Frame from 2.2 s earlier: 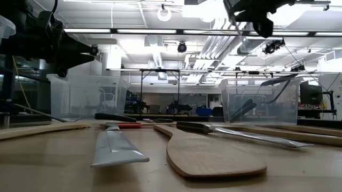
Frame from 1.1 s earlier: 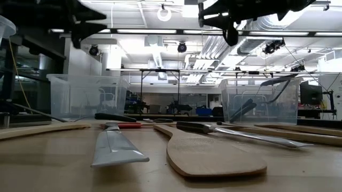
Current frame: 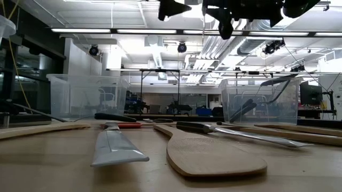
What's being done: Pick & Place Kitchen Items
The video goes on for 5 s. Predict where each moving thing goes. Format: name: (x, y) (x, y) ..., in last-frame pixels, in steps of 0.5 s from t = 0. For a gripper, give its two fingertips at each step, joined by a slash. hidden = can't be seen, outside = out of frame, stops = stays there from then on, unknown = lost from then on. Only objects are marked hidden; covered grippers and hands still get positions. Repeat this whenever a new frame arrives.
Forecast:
black-handled kitchen knife: (204, 19) (204, 21) (201, 22) (198, 23) (196, 24) (189, 23) (158, 26) (127, 35) (108, 47) (103, 61) (98, 76)
robot's left gripper: (192, 8)/outside (196, 6)/outside (198, 9)/outside (200, 8)/outside (202, 3)/outside (199, 8)/(202, 3) (160, 15)/(163, 13) (119, 24)/(123, 24) (101, 35)/(105, 34) (89, 56)/(93, 55) (85, 72)/(88, 70)
robot's right gripper: (203, 5)/(202, 10) (202, 10)/(201, 15) (195, 12)/(194, 16) (195, 8)/(194, 13) (195, 8)/(194, 13) (197, 5)/(194, 19) (202, 13)/(200, 27) (201, 20)/(201, 33) (201, 20)/(201, 33) (202, 25)/(201, 38) (201, 28)/(202, 40)

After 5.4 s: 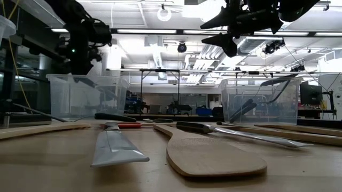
black-handled kitchen knife: (95, 87) (93, 90) (92, 92) (97, 94) (100, 92) (96, 91) (88, 98) (83, 112) (83, 117) stops
robot's left gripper: (78, 81)/(81, 80) (77, 82)/(81, 80) (79, 82)/(83, 80) (80, 76)/(84, 74) (87, 77)/(92, 75) (90, 78)/(98, 73) (82, 67)/(92, 63) (84, 62)/(94, 57) (113, 47)/(121, 40) (126, 44)/(133, 36) (141, 51)/(148, 43)

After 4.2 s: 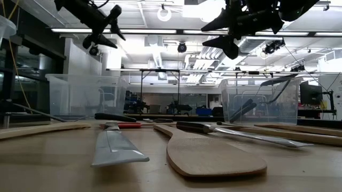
slim black-handled knife: (158, 121) (158, 121) (158, 121) (158, 121) (158, 121) (158, 121) (158, 121) (157, 121) (157, 121) (152, 119) (163, 101)
robot's left gripper: (119, 46)/(126, 39) (130, 46)/(138, 38) (146, 56)/(153, 47) (163, 53)/(168, 46) (175, 72)/(174, 71) (169, 98)/(160, 101) (170, 110)/(160, 113) (168, 121)/(159, 124) (163, 124)/(158, 125) (160, 122)/(156, 123) (179, 100)/(176, 102)
robot's right gripper: (202, 31)/(203, 44) (202, 31)/(203, 44) (209, 27)/(210, 41) (226, 12)/(226, 26) (231, 16)/(232, 30) (232, 18)/(233, 32) (232, 18)/(233, 32) (233, 20)/(233, 33) (233, 22)/(234, 35) stops

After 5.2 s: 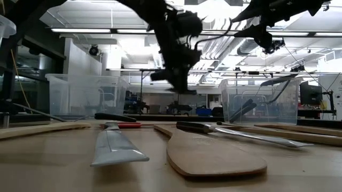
slim black-handled knife: (173, 91) (166, 70) (152, 64) (135, 60) (118, 57) (100, 54) (99, 60) (97, 73) (91, 76) (89, 79) (88, 79)
robot's left gripper: (185, 88)/(182, 91) (180, 67)/(180, 69) (170, 60)/(171, 62) (152, 63)/(154, 65) (136, 55)/(137, 56) (120, 56)/(122, 57) (119, 62)/(121, 63) (116, 76)/(118, 77) (114, 79)/(116, 80) (114, 82)/(116, 82) (114, 82)/(116, 82)

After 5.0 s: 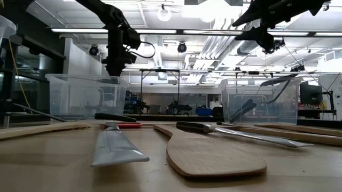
slim black-handled knife: (88, 79) (87, 84) (86, 88) (85, 95) (83, 115) stops
robot's left gripper: (114, 82)/(116, 82) (110, 88)/(112, 88) (108, 93)/(109, 94) (107, 95)/(109, 95) (106, 95)/(109, 96) (108, 80)/(110, 80) (117, 62)/(121, 61) (122, 52)/(127, 51) (122, 46)/(126, 45) (132, 46)/(137, 44) (124, 79)/(129, 78)
robot's right gripper: (233, 27)/(235, 39) (232, 26)/(235, 38) (232, 26)/(235, 38) (232, 26)/(235, 38) (233, 26)/(235, 38) (233, 26)/(235, 38) (233, 26)/(235, 38) (234, 24)/(235, 37) (236, 21)/(236, 34) (244, 6)/(243, 20) (246, 8)/(245, 22)

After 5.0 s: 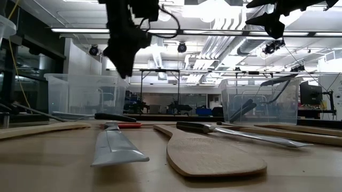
black-handled metal spatula: (75, 117) (75, 117) (75, 117) (76, 117) (85, 111) (104, 96) (159, 46) (182, 22) (185, 19) (186, 17) (186, 16)
robot's left gripper: (124, 79)/(129, 78) (94, 103)/(100, 106) (84, 115)/(90, 120) (83, 122)/(88, 126) (86, 122)/(88, 124) (118, 99)/(119, 100) (174, 40)/(176, 39) (195, 9)/(196, 6) (195, 7)/(197, 5) (197, 5)/(198, 2) (198, 3)/(199, 0)
robot's right gripper: (246, 8)/(245, 22) (246, 9)/(246, 23) (246, 11)/(246, 25) (245, 13)/(246, 27) (246, 14)/(246, 28) (246, 14)/(246, 28) (245, 11)/(245, 25) outside/(232, 0) outside outside outside

